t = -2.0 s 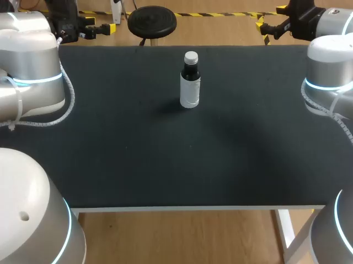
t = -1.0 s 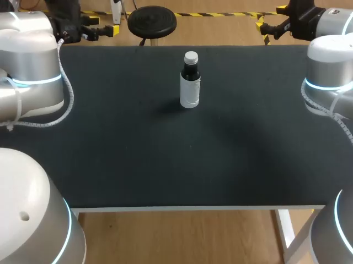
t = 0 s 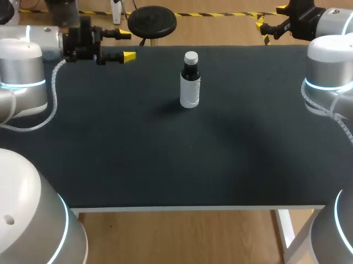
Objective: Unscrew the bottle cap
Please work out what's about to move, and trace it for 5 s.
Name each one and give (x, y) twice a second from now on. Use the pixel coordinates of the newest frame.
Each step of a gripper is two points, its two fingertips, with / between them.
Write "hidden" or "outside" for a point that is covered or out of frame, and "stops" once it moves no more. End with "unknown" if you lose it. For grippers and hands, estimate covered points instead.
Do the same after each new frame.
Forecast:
robot's left gripper: (132, 36)/(135, 53) (152, 47)/(152, 64) (170, 52)/(169, 69) (179, 55)/(178, 72) (189, 57)/(187, 73) (194, 59)/(192, 75) (196, 60)/(194, 73) (197, 62)/(195, 69) (194, 61)/(193, 68) stops

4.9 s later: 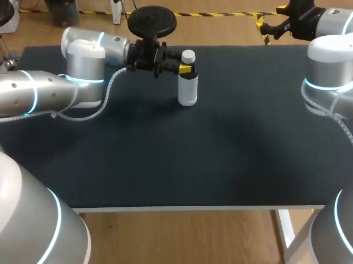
robot's right gripper: (256, 24)/(274, 11) (256, 24)/(274, 11) (244, 24)/(258, 8) (223, 30)/(234, 14) (209, 45)/(219, 30) (209, 45)/(219, 30) (196, 50)/(205, 34) (181, 56)/(190, 40) (175, 60)/(184, 45) (176, 64)/(187, 49) (177, 63)/(188, 49)

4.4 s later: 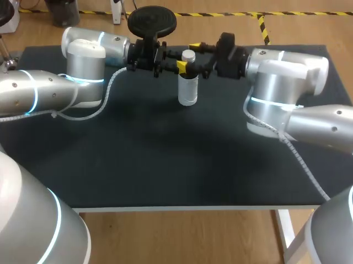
robot's right gripper: (176, 63)/(186, 48) (177, 63)/(188, 49) (181, 58)/(185, 52) (182, 58)/(186, 52) (184, 58)/(186, 51) (183, 58)/(183, 51) (182, 57)/(179, 51) (186, 60)/(181, 54) (188, 60)/(182, 55) (187, 62)/(181, 56) (195, 61)/(178, 49)

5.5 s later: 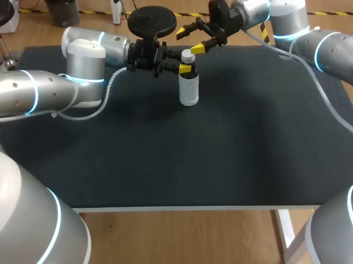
robot's right gripper: (189, 52)/(175, 39) (187, 54)/(173, 41) (191, 57)/(182, 43) (182, 59)/(181, 42) (177, 58)/(187, 42) (176, 58)/(192, 44) (175, 59)/(193, 46) (179, 56)/(188, 49) (180, 55)/(188, 49) (182, 56)/(188, 50) (181, 56)/(184, 49)

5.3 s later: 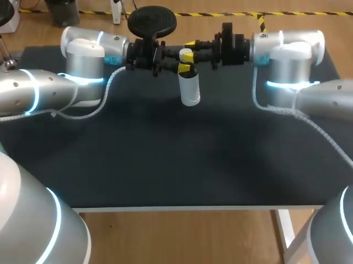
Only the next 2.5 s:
white bottle cap: (186, 54) (187, 51) (187, 47) (198, 52) (223, 70) (239, 80)
robot's right gripper: (181, 56)/(182, 48) (183, 55)/(182, 48) (184, 55)/(181, 48) (193, 46)/(187, 40) (224, 63)/(219, 57) (243, 94)/(239, 88)

